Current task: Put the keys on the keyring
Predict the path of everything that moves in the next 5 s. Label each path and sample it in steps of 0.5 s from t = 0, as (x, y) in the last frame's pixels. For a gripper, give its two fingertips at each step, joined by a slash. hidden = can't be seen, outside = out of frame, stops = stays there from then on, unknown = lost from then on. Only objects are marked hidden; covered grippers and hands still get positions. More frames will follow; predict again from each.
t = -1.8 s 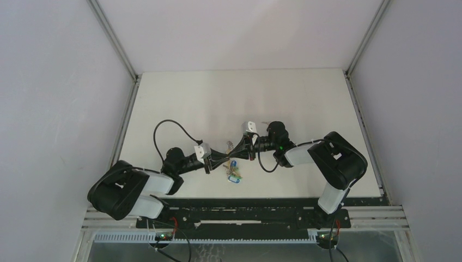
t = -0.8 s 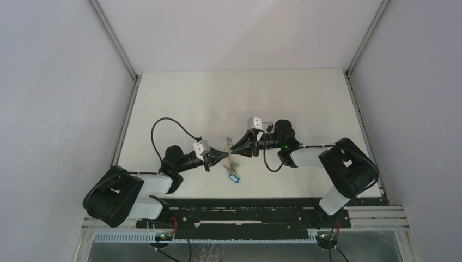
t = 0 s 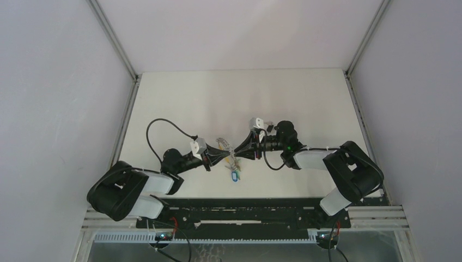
large keyring with tagged keys: (229, 157) (230, 156) (231, 156) (233, 157) (233, 156) (232, 156) (231, 157) (235, 155) (241, 158) (247, 159) (246, 163)
robot's left gripper: (230, 152)/(230, 152) (230, 153)/(230, 153) (231, 154)/(231, 154) (231, 154)/(231, 154) (231, 154)/(231, 154) (231, 155)/(231, 155) (231, 155)/(231, 155) (227, 147)/(231, 155) (227, 151)/(231, 158) (237, 154)/(241, 161) (241, 152)/(244, 159)
robot's right gripper: (234, 153)/(234, 150) (232, 156)/(231, 154) (232, 156)/(232, 155) (232, 157)/(232, 155) (233, 155)/(233, 153) (233, 154)/(233, 153) (234, 154)/(233, 154) (235, 151)/(235, 151) (240, 149)/(241, 149) (248, 155)/(248, 155) (248, 156)/(248, 156)

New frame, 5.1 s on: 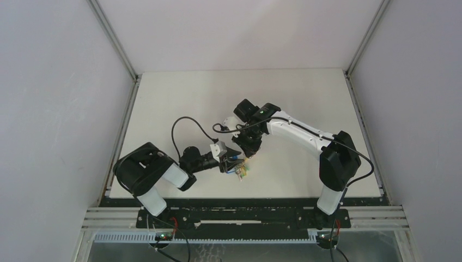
large keyring with tagged keys: (245, 164) (243, 164) (246, 164) (243, 175) (241, 157) (240, 154) (240, 155) (240, 155) (240, 155) (240, 156) (244, 156)
robot's left gripper: (242, 153)/(244, 159) (244, 154)/(244, 157) (244, 156)/(244, 156) (249, 162)/(249, 162) (239, 150)/(239, 150) (239, 149)/(239, 149) (240, 150)/(240, 150) (240, 149)/(240, 149) (240, 150)/(240, 150) (239, 149)/(239, 150) (238, 146)/(240, 151)
robot's right gripper: (248, 156)/(248, 156) (246, 158)/(246, 157) (245, 158)/(245, 158) (249, 163)/(250, 160) (252, 143)/(254, 139) (249, 151)/(250, 145) (245, 153)/(245, 149) (243, 151)/(243, 148) (240, 150)/(240, 148) (239, 150)/(239, 149) (244, 148)/(244, 147)

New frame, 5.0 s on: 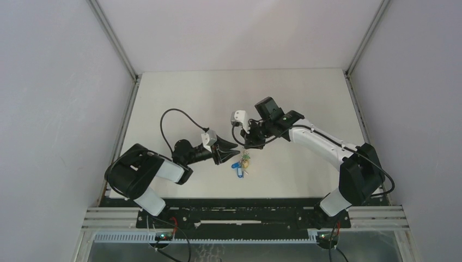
robot's left gripper: (238, 146)/(240, 151) (242, 152)/(243, 157) (245, 154)/(246, 158) (246, 156)/(246, 158) (246, 157)/(246, 158) (246, 157)/(246, 157) (245, 153)/(245, 153) (245, 152)/(245, 152) stops
robot's right gripper: (245, 148)/(245, 147) (249, 153)/(249, 152) (247, 155)/(247, 155) (246, 156)/(246, 156) (246, 157)/(246, 157) (245, 155)/(245, 153) (249, 152)/(249, 148) (250, 153)/(250, 150) (247, 152)/(247, 150) stops

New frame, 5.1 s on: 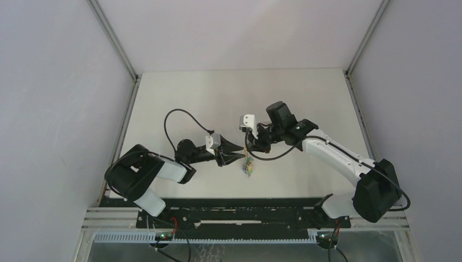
large keyring with tagged keys: (248, 156) (248, 159) (248, 161) (247, 163) (247, 163) (247, 162) (242, 158) (238, 154) (236, 155) (231, 157) (230, 160)
robot's left gripper: (244, 148)/(245, 154) (244, 150)/(245, 156) (245, 154)/(246, 158) (247, 157)/(247, 158) (247, 157)/(248, 158) (247, 156)/(247, 156) (241, 154)/(241, 154) (238, 153)/(238, 153) (236, 153)/(236, 153) (230, 155)/(230, 155) (230, 153)/(230, 153)
robot's right gripper: (247, 150)/(247, 149) (249, 155)/(249, 154) (248, 155)/(248, 155) (247, 156)/(247, 156) (246, 157)/(246, 157) (246, 156)/(246, 154) (250, 143)/(254, 133) (250, 144)/(257, 132) (246, 147)/(253, 135) (258, 132)/(276, 120) (272, 127)/(290, 125)

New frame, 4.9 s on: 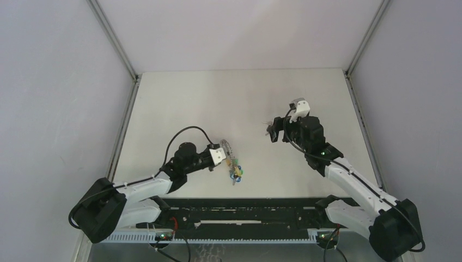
black-headed key: (269, 128) (269, 128) (269, 130) (268, 131) (264, 140) (259, 147) (258, 149) (257, 149) stops
robot's right gripper: (270, 127)/(288, 123) (275, 123)/(286, 125) (274, 127)/(280, 129) (271, 127)/(276, 128) (267, 133)/(270, 133) (257, 148)/(265, 146) (260, 146)/(266, 143) (258, 148)/(263, 145) (257, 149)/(261, 147) (257, 144)/(261, 141) (256, 149)/(259, 147)

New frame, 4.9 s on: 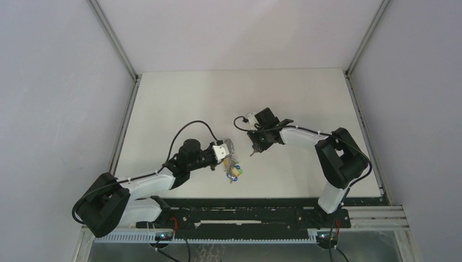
large keyring with tagged keys: (230, 159) (230, 159) (230, 159) (230, 159) (229, 160) (229, 160) (229, 157) (229, 148) (231, 157) stops
robot's right gripper: (256, 149)/(260, 147) (256, 149)/(258, 148) (254, 153)/(256, 152) (254, 151)/(257, 147) (253, 150)/(255, 147) (254, 151)/(255, 150) (256, 150)/(256, 150) (254, 147)/(254, 147) (248, 154)/(248, 154) (246, 156)/(246, 156) (244, 156)/(244, 156)

